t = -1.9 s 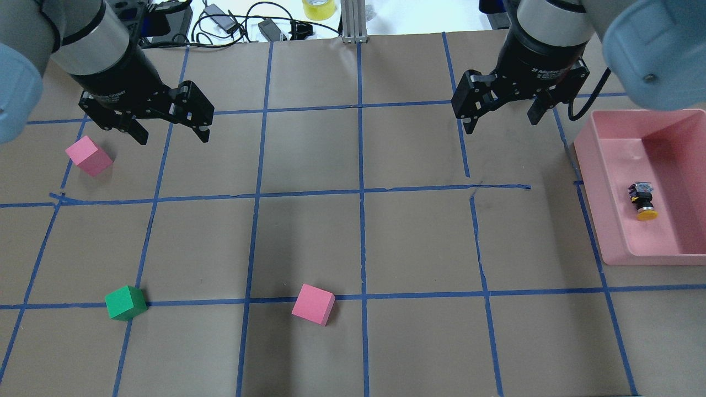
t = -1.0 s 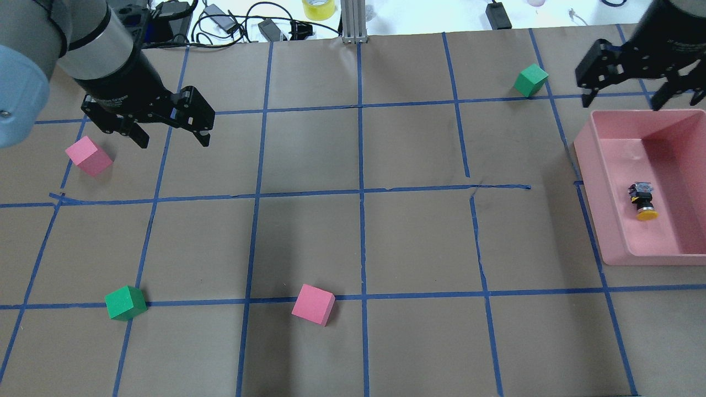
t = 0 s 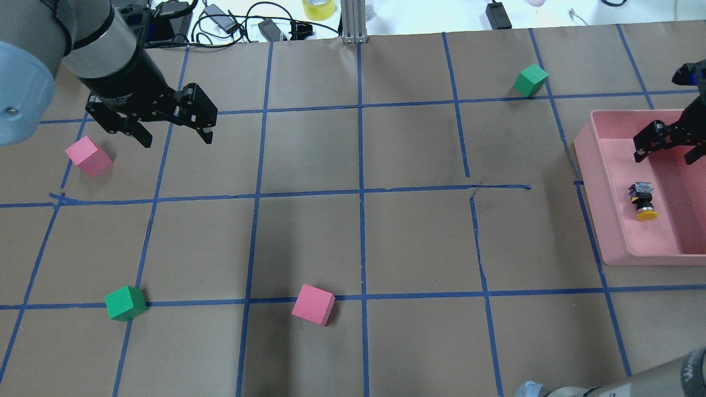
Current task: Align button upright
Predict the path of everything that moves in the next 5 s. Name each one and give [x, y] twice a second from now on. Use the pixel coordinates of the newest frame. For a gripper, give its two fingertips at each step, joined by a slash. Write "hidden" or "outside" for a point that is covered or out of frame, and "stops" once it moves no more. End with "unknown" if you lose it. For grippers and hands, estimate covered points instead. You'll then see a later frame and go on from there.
black push button with yellow cap: [643, 201] [643, 201] [643, 201] [643, 201] [643, 201] [643, 201] [642, 202] [641, 204] [647, 199] [646, 163] [556, 134]
robot's left gripper: [152, 142]/[208, 139] [152, 142]/[207, 139] [150, 143]/[206, 139] [151, 140]/[207, 137] [148, 141]/[205, 137] [148, 142]/[205, 139] [149, 143]/[205, 140] [149, 144]/[206, 141] [151, 150]/[207, 146] [151, 161]/[207, 158] [153, 156]/[208, 153]
robot's right gripper: [640, 155]/[688, 158] [627, 173]/[670, 173] [623, 175]/[665, 174] [622, 176]/[664, 174] [620, 182]/[662, 180] [623, 188]/[666, 188] [621, 194]/[663, 193] [631, 197]/[652, 197] [634, 199]/[653, 198] [645, 158]/[666, 157] [554, 117]/[575, 117]

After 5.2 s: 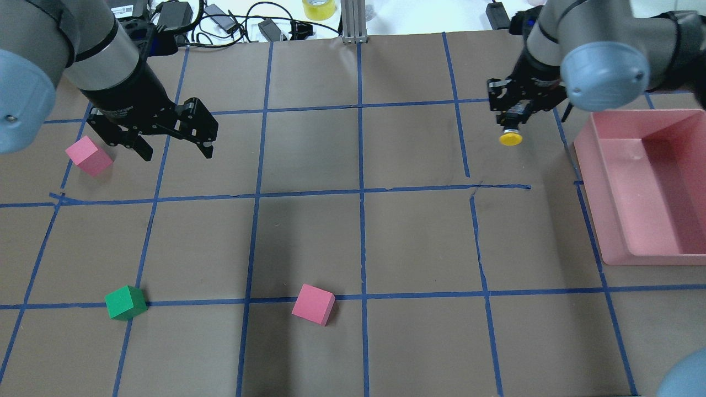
black push button with yellow cap: [511, 127] [433, 150] [379, 169] [370, 180] [361, 191] [355, 198] stops
robot's left gripper: [152, 156]/[208, 153] [152, 155]/[207, 152] [150, 149]/[206, 147] [147, 149]/[204, 147] [148, 149]/[204, 148] [149, 151]/[205, 149] [153, 145]/[208, 143] [142, 141]/[196, 135] [182, 152]/[233, 144] [257, 176]/[303, 167] [296, 200]/[339, 190]
robot's right gripper: [504, 118]/[526, 119] [401, 142]/[420, 139] [358, 173]/[375, 169] [348, 194]/[365, 189] [343, 194]/[361, 189] [344, 188]/[381, 178] [437, 156]/[480, 145] [497, 136]/[549, 118] [505, 88]/[565, 75] [489, 78]/[551, 76] [488, 90]/[549, 93]

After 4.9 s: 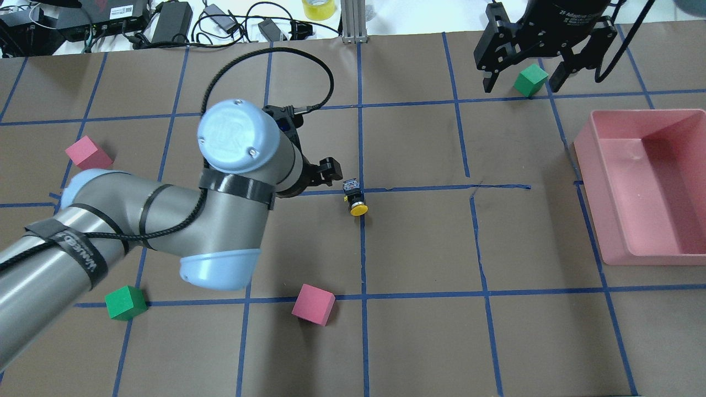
black push button with yellow cap: [355, 198] [355, 198] hidden hidden hidden hidden [371, 191] [371, 192] [360, 199] stops
robot's left gripper: [292, 198]/[335, 188] [320, 206]/[360, 195] [332, 208]/[369, 196] [336, 208]/[369, 198] [347, 204]/[362, 200] [356, 195]/[369, 190] [366, 198]/[377, 189] [368, 201]/[375, 189] [360, 208]/[366, 196] stops
robot's right gripper: [488, 90]/[549, 92] [481, 91]/[539, 92] [476, 96]/[535, 97] [475, 103]/[533, 104] [476, 103]/[534, 104] [478, 103]/[537, 104] [478, 103]/[538, 104] [480, 103]/[540, 103] stops

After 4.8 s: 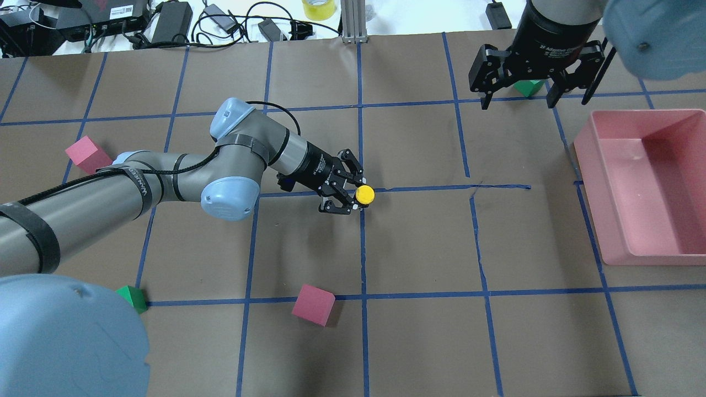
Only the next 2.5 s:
robot's left gripper: [366, 207]/[370, 193] [362, 208]/[366, 194] [337, 200]/[345, 164] [305, 186]/[321, 150] [204, 135]/[245, 115] [129, 81]/[180, 73]
robot's right gripper: [486, 104]/[546, 103] [487, 105]/[541, 104] [491, 106]/[534, 106] [493, 107]/[531, 107] [491, 107]/[534, 107] [484, 105]/[545, 105]

